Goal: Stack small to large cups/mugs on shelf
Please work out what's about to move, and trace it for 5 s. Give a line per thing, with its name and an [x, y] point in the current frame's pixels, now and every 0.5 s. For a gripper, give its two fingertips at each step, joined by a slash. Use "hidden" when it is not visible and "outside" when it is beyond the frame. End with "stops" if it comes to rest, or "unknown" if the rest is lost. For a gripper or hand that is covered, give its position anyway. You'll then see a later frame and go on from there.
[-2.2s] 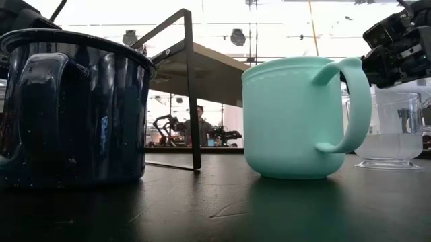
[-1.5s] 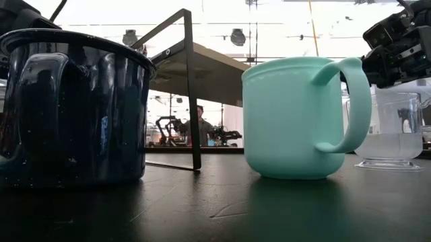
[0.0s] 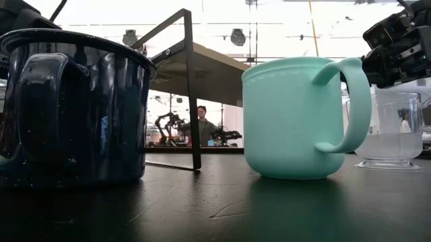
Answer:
left gripper: [91, 77]/[94, 82] [91, 77]/[94, 82] [91, 77]/[94, 82] [91, 77]/[94, 82] [91, 77]/[94, 82] [91, 77]/[94, 82] [92, 70]/[95, 75] [94, 62]/[98, 67] [94, 55]/[97, 63] [93, 25]/[94, 48] [87, 17]/[91, 44]
right gripper: [330, 75]/[328, 81] [330, 75]/[328, 81] [330, 75]/[328, 81] [330, 75]/[328, 81] [330, 75]/[328, 81] [330, 75]/[328, 81] [330, 75]/[328, 81] [330, 75]/[328, 81] [331, 72]/[329, 79] [334, 57]/[334, 69] [337, 44]/[338, 64]

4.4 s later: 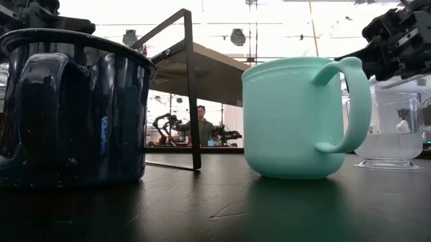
left gripper: [94, 27]/[94, 48] [89, 18]/[92, 45] [83, 10]/[89, 41] [79, 4]/[88, 38] [81, 6]/[88, 39] [83, 8]/[88, 41] [82, 9]/[86, 41] [80, 3]/[82, 34] [84, 17]/[86, 48] [80, 24]/[84, 54] [79, 24]/[83, 55]
right gripper: [333, 60]/[333, 70] [336, 47]/[337, 65] [340, 34]/[341, 60] [342, 21]/[342, 54] [343, 9]/[334, 41] [343, 0]/[328, 31] [344, 2]/[329, 35] [347, 10]/[337, 47] [352, 22]/[341, 54] [356, 17]/[344, 52] [357, 14]/[345, 51]

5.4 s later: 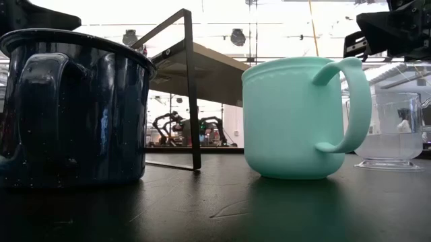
left gripper: [81, 22]/[84, 52] [68, 8]/[74, 42] [57, 0]/[71, 31] [52, 0]/[82, 23] [57, 0]/[95, 18] [62, 0]/[108, 12] [64, 0]/[114, 9] outside [44, 0]/[109, 9] outside outside

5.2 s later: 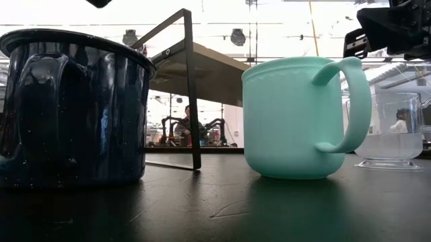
left gripper: [0, 0]/[67, 0] [0, 0]/[60, 0] [0, 0]/[57, 0] [0, 0]/[54, 2] [0, 3]/[50, 11] [0, 16]/[52, 25] [0, 29]/[54, 40] [0, 38]/[57, 49] [0, 50]/[60, 58] [0, 69]/[61, 72] [2, 81]/[60, 80]

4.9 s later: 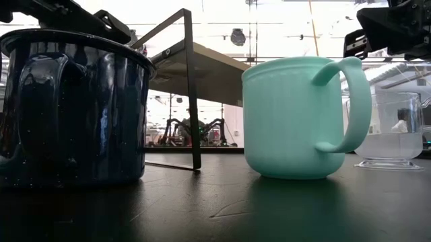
dark blue enamel mug: [77, 109] [79, 112] [82, 110] [89, 103] [90, 70] [86, 60] [89, 34] [104, 6] [107, 0] [112, 0] [118, 0]
left gripper: [0, 79]/[62, 79] [9, 89]/[51, 86] [37, 85]/[51, 83] [43, 81]/[55, 78] [51, 42]/[62, 40] [44, 31]/[57, 29] [48, 5]/[60, 5] outside outside outside outside

